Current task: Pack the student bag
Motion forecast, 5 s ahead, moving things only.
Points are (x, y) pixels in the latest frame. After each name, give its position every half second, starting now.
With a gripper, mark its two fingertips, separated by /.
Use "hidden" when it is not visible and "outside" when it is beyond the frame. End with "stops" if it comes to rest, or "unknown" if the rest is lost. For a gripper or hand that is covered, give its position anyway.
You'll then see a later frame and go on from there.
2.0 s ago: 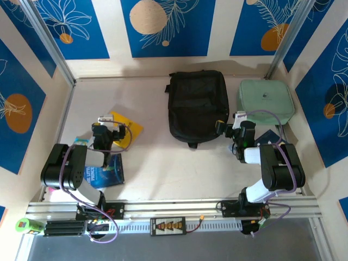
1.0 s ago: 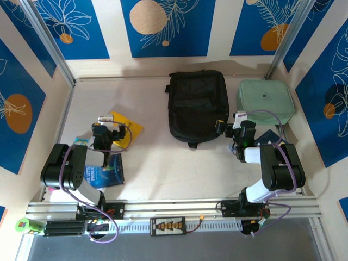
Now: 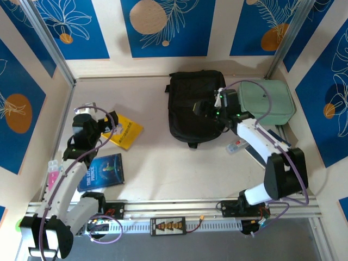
black backpack: (198, 107) (193, 109) (188, 112) (183, 114) stops
robot's left gripper: (92, 118)/(112, 113) (103, 120)/(121, 117) (109, 116)/(126, 113) (145, 119)/(160, 118) (193, 127)/(201, 126) (199, 122)/(204, 122) (199, 125)/(204, 124) (201, 126)/(205, 125) (203, 126)/(203, 126) (200, 124)/(201, 124) (195, 131)/(195, 131)
robot's right gripper: (198, 108)/(214, 113) (181, 120)/(196, 124) (154, 128)/(168, 132) (193, 105)/(205, 113) (211, 123)/(220, 130) (207, 130)/(210, 133) (207, 132)/(208, 133) (207, 132)/(208, 133) (208, 132)/(209, 133) (207, 126)/(211, 130) (203, 125)/(209, 132)

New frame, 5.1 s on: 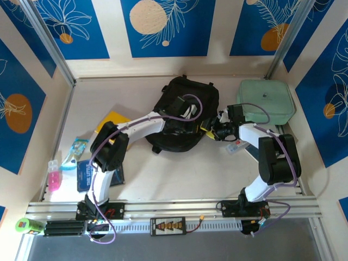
robot's left gripper: (196, 130)/(196, 130) (198, 124)/(198, 124) (198, 123)/(200, 123) (194, 127)/(194, 127) (184, 130)/(184, 130) (191, 133)/(195, 131) (188, 135)/(193, 131) (192, 134)/(196, 130) (192, 133)/(193, 133) (181, 138)/(181, 137) (172, 139)/(172, 139)
robot's right gripper: (202, 127)/(208, 133) (204, 128)/(208, 133) (205, 129)/(207, 131) (205, 130)/(205, 130) (205, 130)/(205, 130) (200, 128)/(200, 128) (198, 130)/(198, 131) (198, 131)/(198, 131) (199, 130)/(199, 130) stops

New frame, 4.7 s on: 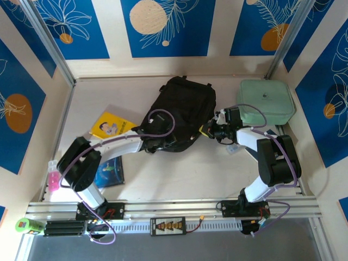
robot's left gripper: (172, 140)/(173, 140) (176, 139)/(179, 138) (186, 149)/(189, 149) (187, 142)/(192, 143) (197, 131)/(200, 132) (197, 131)/(199, 132) (195, 132)/(198, 133) (197, 134)/(197, 134) (191, 134)/(192, 134) (187, 137)/(187, 137) (173, 139)/(173, 139)
robot's right gripper: (201, 130)/(201, 131) (201, 130)/(201, 131) (199, 132)/(203, 136) (200, 136)/(203, 139) (209, 134)/(212, 137) (209, 134)/(212, 137) (209, 134)/(212, 137) (208, 135)/(211, 138) (201, 134)/(204, 138) (198, 133)/(199, 135) (201, 132)/(201, 132)

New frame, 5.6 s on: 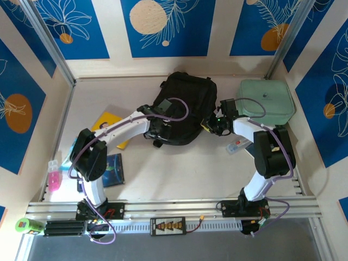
black backpack: (184, 108) (187, 112) (190, 115) (188, 115) (184, 114) stops
robot's left gripper: (161, 135)/(162, 135) (193, 141)/(194, 142) (194, 144)/(194, 144) (165, 143)/(165, 143) (188, 140)/(189, 140) (194, 141)/(195, 141) (177, 144)/(178, 144) (159, 137)/(159, 137) (176, 146)/(182, 148) (184, 151)/(190, 153) (184, 147)/(186, 148)
robot's right gripper: (203, 125)/(205, 127) (208, 132)/(215, 145) (208, 142)/(210, 146) (209, 140)/(211, 142) (211, 126)/(217, 134) (207, 137)/(213, 148) (207, 143)/(208, 144) (209, 142)/(209, 143) (208, 143)/(208, 143) stops

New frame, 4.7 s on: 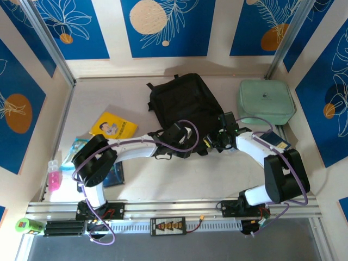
black backpack: (186, 113) (186, 112) (185, 112) (185, 109) (185, 106) stops
yellow book: (114, 130) (114, 130) (114, 130) (114, 130) (114, 130) (116, 131) (126, 137) (138, 144) (147, 150) stops
robot's left gripper: (183, 150)/(188, 151) (184, 147)/(184, 147) (174, 145)/(174, 145) (167, 134)/(167, 134) (156, 123)/(160, 123) (122, 127)/(135, 124) (124, 128)/(136, 124) (151, 147)/(162, 141) (132, 141)/(147, 132) (128, 154)/(140, 145) (130, 156)/(141, 150)
robot's right gripper: (206, 142)/(207, 142) (206, 141)/(206, 142) (207, 141)/(207, 141) (206, 137)/(207, 138) (194, 129)/(197, 133) (196, 124)/(207, 132) (192, 126)/(203, 133) (188, 127)/(200, 134) (167, 133)/(178, 135) (158, 146)/(165, 145) (160, 146)/(165, 146)

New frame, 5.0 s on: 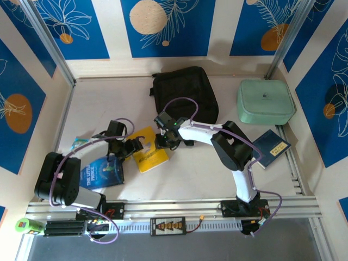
yellow book: (147, 150) (149, 149) (149, 142) (146, 131) (149, 117) (160, 96) (161, 90) (163, 90) (176, 96) (204, 109) (210, 122)
robot's left gripper: (130, 156)/(141, 150) (134, 154)/(141, 149) (140, 150)/(144, 147) (140, 146)/(142, 145) (138, 120)/(139, 119) (156, 102)/(156, 101) (159, 97)/(160, 96) (160, 95)/(160, 94) (161, 106)/(164, 98) (171, 112)/(180, 106) (170, 120)/(179, 116)
robot's right gripper: (160, 146)/(165, 146) (160, 146)/(164, 146) (162, 146)/(165, 146) (161, 145)/(166, 146) (168, 121)/(177, 128) (174, 112)/(180, 124) (178, 96)/(178, 109) (176, 94)/(176, 102) (184, 99)/(185, 101) (211, 112)/(212, 114) (217, 124)/(219, 126)

